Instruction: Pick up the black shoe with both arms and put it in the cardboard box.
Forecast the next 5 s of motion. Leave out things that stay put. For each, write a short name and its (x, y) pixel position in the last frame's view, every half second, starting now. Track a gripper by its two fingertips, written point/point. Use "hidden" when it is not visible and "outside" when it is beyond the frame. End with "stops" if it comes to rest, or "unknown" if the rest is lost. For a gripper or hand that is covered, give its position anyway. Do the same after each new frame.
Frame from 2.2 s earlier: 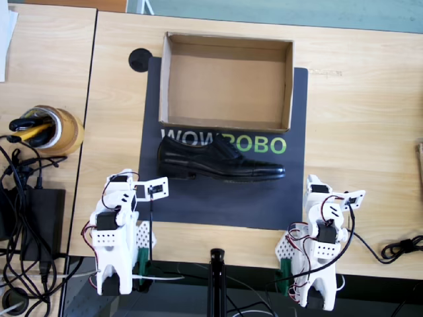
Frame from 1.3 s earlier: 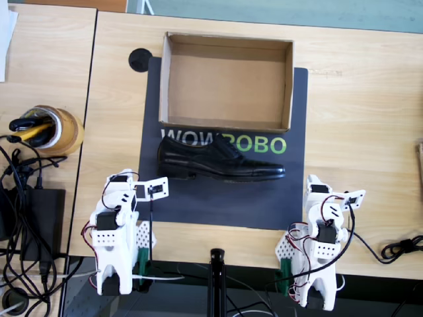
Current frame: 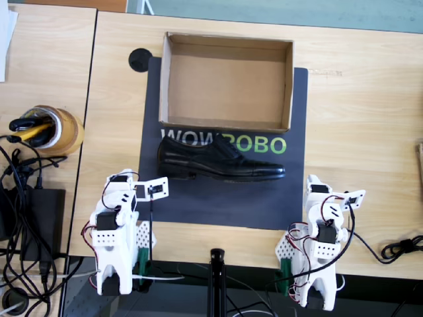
robot's left gripper: (133, 165)/(133, 165) (133, 165)/(133, 165) (133, 165)/(133, 165) (133, 165)/(133, 165) (131, 160)/(131, 160) (135, 150)/(135, 150) (156, 161)/(156, 161) (174, 166)/(174, 166) (183, 173)/(175, 198) (187, 181)/(173, 215) (176, 182)/(162, 215)
robot's right gripper: (314, 178)/(314, 178) (314, 178)/(314, 178) (314, 178)/(314, 178) (314, 178)/(314, 178) (322, 172)/(322, 172) (317, 174)/(317, 174) (306, 175)/(306, 175) (292, 180)/(292, 180) (290, 185)/(284, 172) (288, 190)/(274, 164) (280, 185)/(264, 159)

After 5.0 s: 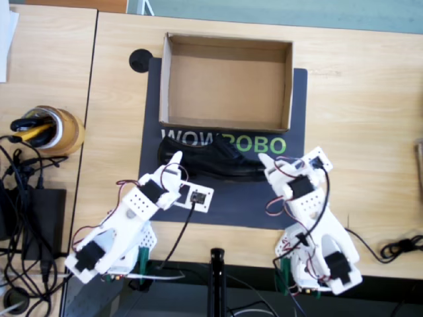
black leather shoe: (215, 161) (215, 158) (215, 155) (215, 148) (213, 127) (214, 111) (217, 100) (220, 89) stops
robot's left gripper: (176, 182)/(162, 215) (176, 169)/(163, 202) (179, 165)/(169, 191) (180, 155)/(170, 179) (172, 130)/(165, 150) (169, 99)/(165, 118) (177, 90)/(173, 110) (181, 86)/(177, 106) (182, 87)/(178, 106) (176, 95)/(173, 124) (177, 95)/(174, 126)
robot's right gripper: (280, 185)/(264, 159) (282, 180)/(269, 157) (281, 178)/(275, 166) (282, 170)/(276, 158) (284, 147)/(280, 134) (287, 119)/(286, 108) (288, 107)/(288, 97) (288, 105)/(288, 94) (288, 103)/(288, 92) (288, 105)/(288, 76) (287, 105)/(287, 71)

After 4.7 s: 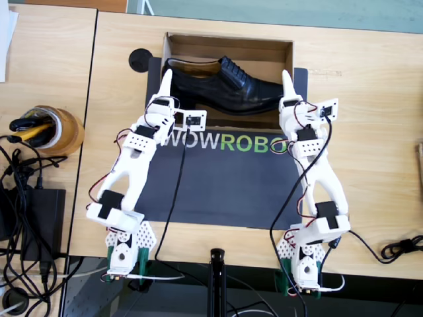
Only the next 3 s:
black leather shoe: (223, 87) (223, 91) (226, 102) stops
robot's left gripper: (175, 95)/(173, 126) (173, 94)/(171, 126) (160, 97)/(160, 100) (130, 125)/(130, 125) (122, 152)/(122, 152) (127, 158)/(127, 158) (133, 164)/(133, 164)
robot's right gripper: (287, 106)/(287, 73) (286, 104)/(286, 73) (297, 107)/(297, 106) (333, 133)/(333, 133) (352, 175)/(352, 175) (339, 172)/(339, 172) (315, 178)/(316, 178)

